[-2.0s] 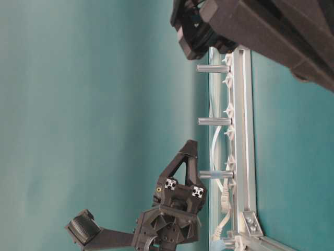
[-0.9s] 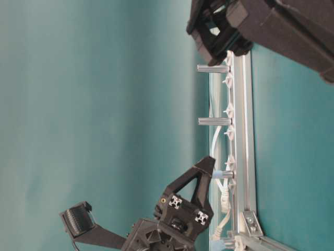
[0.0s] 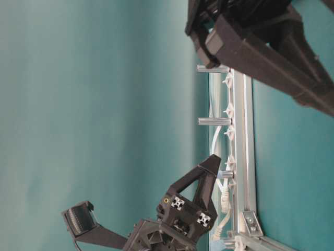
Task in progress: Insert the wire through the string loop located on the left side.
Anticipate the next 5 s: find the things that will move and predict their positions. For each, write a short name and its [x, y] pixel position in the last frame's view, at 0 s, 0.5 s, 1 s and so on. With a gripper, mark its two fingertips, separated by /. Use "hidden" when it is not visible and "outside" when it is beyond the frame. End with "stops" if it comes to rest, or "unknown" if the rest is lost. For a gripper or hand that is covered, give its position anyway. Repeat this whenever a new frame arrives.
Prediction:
left gripper: [218, 156]/[215, 155] [220, 157]/[217, 155] [223, 159]/[220, 157] [225, 161]/[221, 159] [231, 165]/[228, 163] [229, 168]/[226, 167] [227, 174]/[224, 172] [227, 174]/[224, 172] [231, 174]/[227, 171] [235, 174]/[230, 171] [238, 174]/[232, 171]

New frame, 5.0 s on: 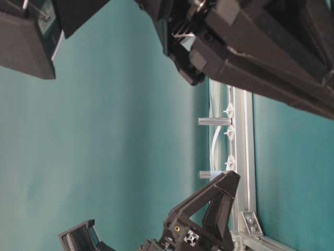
black USB cable: hidden hidden [328, 136] [324, 127] [318, 125] [315, 129] [318, 143] [323, 169] [324, 174] [320, 170] [320, 162]
left gripper: [238, 174]/[232, 172] [238, 174]/[233, 172] [218, 199]/[212, 196] [215, 242]/[210, 240] outside outside outside outside outside outside outside
right gripper: outside outside [332, 115]/[324, 121] [327, 109]/[318, 116] [321, 111]/[312, 118] [319, 117]/[310, 124] [322, 133]/[313, 139] [328, 165]/[318, 171] [329, 187]/[320, 193] [327, 195]/[317, 200] [329, 207]/[319, 212]

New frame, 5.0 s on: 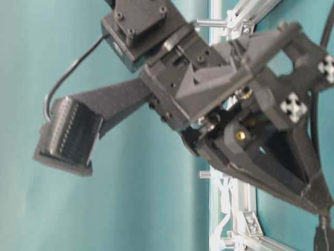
black USB cable: [320, 162] hidden hidden hidden hidden [333, 94] hidden hidden hidden [323, 217] [322, 217]
right gripper: [329, 208]/[319, 213] [331, 226]/[321, 229] [333, 243]/[322, 244] [333, 250]/[322, 250] [332, 250]/[322, 250] [332, 250]/[319, 250] [333, 250]/[315, 249] [333, 250]/[310, 248] [333, 250]/[312, 247] [333, 250]/[316, 246] [333, 250]/[319, 244]

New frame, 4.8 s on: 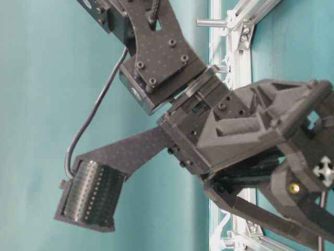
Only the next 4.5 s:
right gripper: [333, 250]/[318, 245] [333, 250]/[320, 243] [333, 249]/[322, 243] [333, 249]/[322, 243] [333, 249]/[322, 243] [317, 248]/[300, 241] [276, 246]/[246, 236] [244, 230]/[208, 220] [222, 187]/[192, 183] [209, 158]/[184, 157]

